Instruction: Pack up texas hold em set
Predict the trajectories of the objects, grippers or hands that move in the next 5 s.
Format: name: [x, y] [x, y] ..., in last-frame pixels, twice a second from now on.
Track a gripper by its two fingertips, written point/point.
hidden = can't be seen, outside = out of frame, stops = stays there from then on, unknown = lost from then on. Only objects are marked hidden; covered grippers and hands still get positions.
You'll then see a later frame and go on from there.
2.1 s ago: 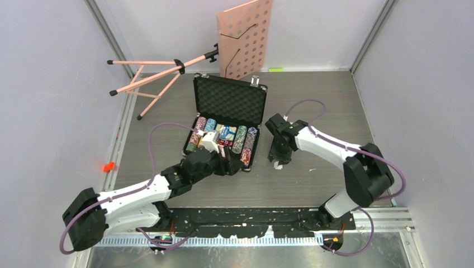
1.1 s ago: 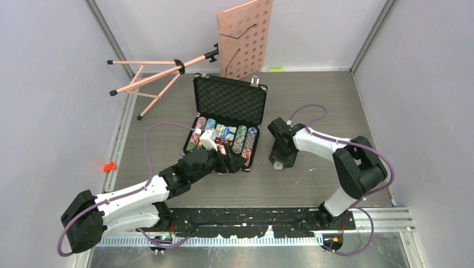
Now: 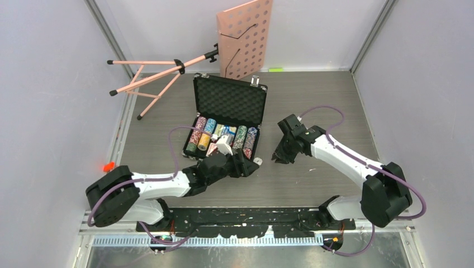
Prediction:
white poker chip: [258, 161] [258, 161] [258, 161] [259, 164] [262, 171] [263, 175] [263, 175] [263, 175] [265, 173] [268, 168] [266, 165]
left gripper: [256, 162]/[253, 170] [251, 159]/[246, 169] [231, 161]/[225, 174] [230, 166]/[222, 178] [230, 171]/[222, 183] [229, 172]/[221, 186] [227, 172]/[219, 186] [228, 172]/[220, 186] [236, 172]/[227, 185] [252, 173]/[243, 184] [264, 172]/[256, 181]
right gripper: [273, 158]/[279, 163] [263, 156]/[275, 164] [258, 155]/[265, 160] [260, 155]/[268, 162] [264, 161]/[275, 169] [261, 166]/[277, 172] [255, 175]/[273, 176] [256, 174]/[269, 175] [261, 172]/[270, 174] [266, 165]/[273, 170] [264, 161]/[270, 167]

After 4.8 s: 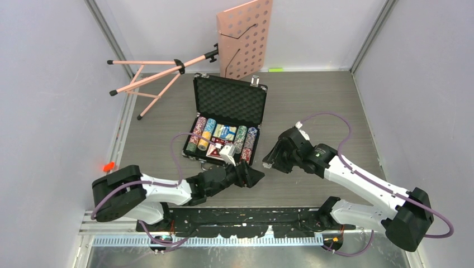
black poker case: [226, 123] [226, 123] [226, 123] [226, 123] [226, 123] [226, 123] [226, 123] [226, 123] [225, 125] [221, 141] [221, 141]
left gripper: [264, 174]/[255, 184] [264, 169]/[259, 176] [256, 163]/[254, 166] [230, 152]/[227, 155] [234, 152]/[231, 155] [240, 152]/[237, 155] [233, 148]/[232, 151] [196, 134]/[203, 141] [182, 128]/[192, 150] [180, 128]/[192, 153] [194, 138]/[202, 159]
right gripper: [264, 161]/[270, 167] [264, 161]/[270, 168] [270, 160]/[277, 168] [288, 158]/[301, 170] [289, 160]/[302, 170] [289, 161]/[302, 171] [288, 157]/[301, 167] [284, 124]/[296, 136] [265, 88]/[273, 97] [246, 117]/[256, 122] [249, 132]/[253, 138]

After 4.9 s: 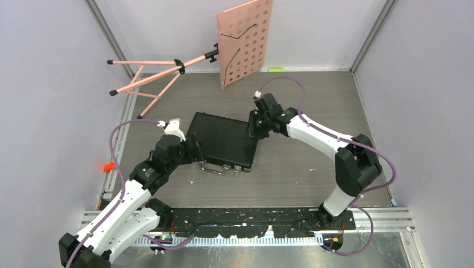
left gripper: [195, 136]/[203, 159] [192, 149]/[195, 161] [190, 157]/[191, 162] [192, 157]/[192, 162] [191, 153]/[190, 157] [195, 159]/[193, 163] [226, 164]/[224, 168] [235, 169]/[234, 174] [238, 171]/[236, 176] [231, 168]/[231, 176] [205, 157]/[209, 172]
right gripper: [250, 131]/[253, 138] [246, 137]/[251, 143] [244, 141]/[250, 146] [244, 141]/[250, 146] [244, 141]/[250, 146] [244, 141]/[250, 146] [244, 141]/[250, 146] [244, 142]/[250, 146] [244, 142]/[250, 147] [253, 145]/[259, 150] [281, 153]/[289, 158]

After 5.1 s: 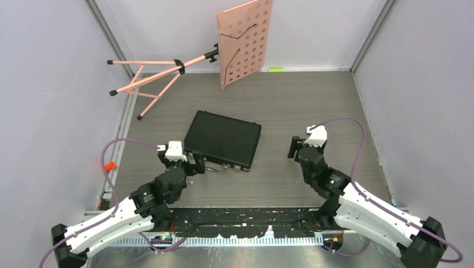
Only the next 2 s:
left gripper: [197, 154]/[203, 170] [157, 143]/[193, 142] [161, 130]/[194, 129] [158, 127]/[190, 129] [155, 123]/[187, 123]
right gripper: [290, 155]/[298, 160] [306, 136]/[345, 147] [314, 129]/[346, 140] [314, 122]/[347, 133] [312, 121]/[346, 132]

